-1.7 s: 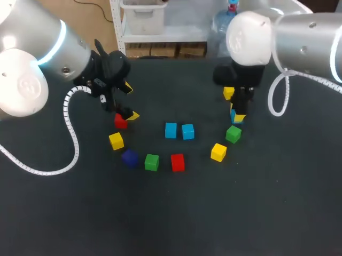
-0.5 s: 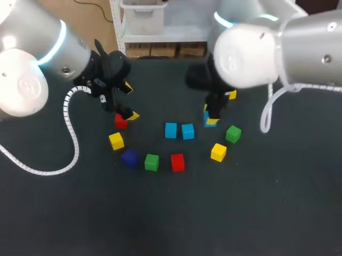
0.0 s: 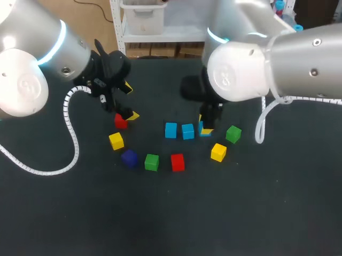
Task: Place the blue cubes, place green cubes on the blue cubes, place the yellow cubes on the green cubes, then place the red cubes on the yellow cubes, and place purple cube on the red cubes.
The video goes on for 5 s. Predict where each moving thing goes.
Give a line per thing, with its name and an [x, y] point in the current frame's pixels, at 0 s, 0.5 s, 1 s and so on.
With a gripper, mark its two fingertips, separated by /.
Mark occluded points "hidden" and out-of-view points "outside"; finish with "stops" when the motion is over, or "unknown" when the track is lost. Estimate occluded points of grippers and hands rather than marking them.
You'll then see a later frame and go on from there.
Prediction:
robot's right gripper: [205, 133]/[203, 125] [205, 135]/[203, 128] [205, 135]/[204, 128] [205, 137]/[203, 130] [204, 135]/[202, 128] [204, 137]/[201, 126] [212, 122]/[210, 101] [239, 110]/[240, 90] [241, 110]/[242, 90] [260, 131]/[244, 110] [242, 133]/[227, 114]

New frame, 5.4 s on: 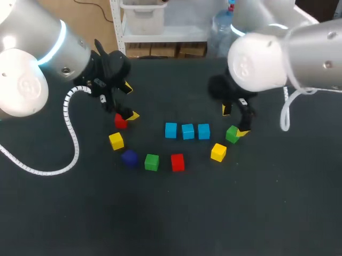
green cube: [234, 134] [234, 134] [233, 134] [232, 133] [230, 132] [230, 132] [230, 132] [230, 132] [224, 122] [218, 112] [207, 116]
robot's right gripper: [239, 135]/[227, 115] [247, 137]/[230, 118] [244, 137]/[226, 119] [240, 135]/[227, 119] [243, 136]/[229, 118] [236, 134]/[233, 113] [229, 139]/[229, 118] [231, 141]/[232, 120] [231, 135]/[232, 125] [224, 118]/[224, 110] [201, 124]/[200, 115]

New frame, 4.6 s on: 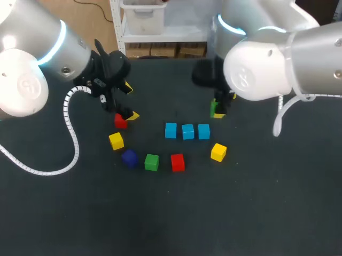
green cube: [217, 110] [204, 117] [199, 122] stops
robot's right gripper: [219, 116]/[218, 108] [200, 125]/[199, 117] [201, 128]/[200, 120] [201, 131]/[200, 123] stops

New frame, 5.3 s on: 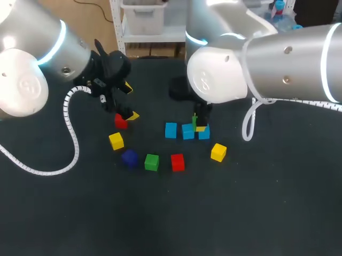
robot's left gripper: [129, 92]/[135, 116] [129, 92]/[135, 116] [129, 92]/[135, 116] [129, 92]/[135, 116] [129, 92]/[135, 116] [131, 101]/[133, 128] [137, 129]/[137, 152] [140, 137]/[140, 161] [145, 132]/[144, 157] [149, 133]/[147, 157] [149, 139]/[151, 164]
robot's right gripper: [200, 130]/[199, 122] [200, 130]/[199, 123] [199, 131]/[197, 110] [215, 113]/[216, 90] [222, 116]/[219, 93] [225, 113]/[221, 91] stops

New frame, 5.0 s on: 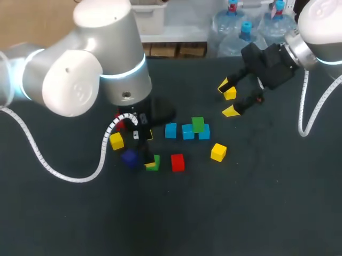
green cube: [153, 163] [153, 163] [153, 163] [153, 161] [152, 149] [152, 125] [159, 110] [171, 113] [173, 115] [174, 116] [176, 117]
robot's left gripper: [149, 139]/[151, 164] [149, 145]/[149, 171] [151, 147]/[150, 171] [149, 151]/[149, 167] [150, 148]/[150, 156] [148, 115]/[149, 124] [150, 108]/[152, 116] [165, 110]/[168, 119] [167, 112]/[170, 120] [168, 114]/[170, 122] [170, 115]/[172, 123]

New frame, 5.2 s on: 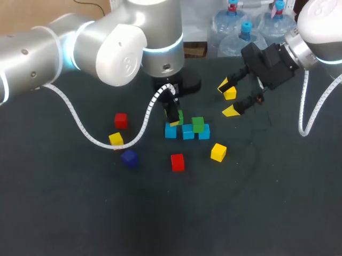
robot's left gripper: [171, 115]/[173, 123] [171, 117]/[174, 124] [171, 116]/[174, 123] [173, 120]/[176, 128] [174, 121]/[176, 129] [174, 121]/[176, 129] [173, 119]/[176, 130] [170, 105]/[179, 128] [152, 100]/[157, 125] [142, 96]/[145, 121] [137, 86]/[139, 112]

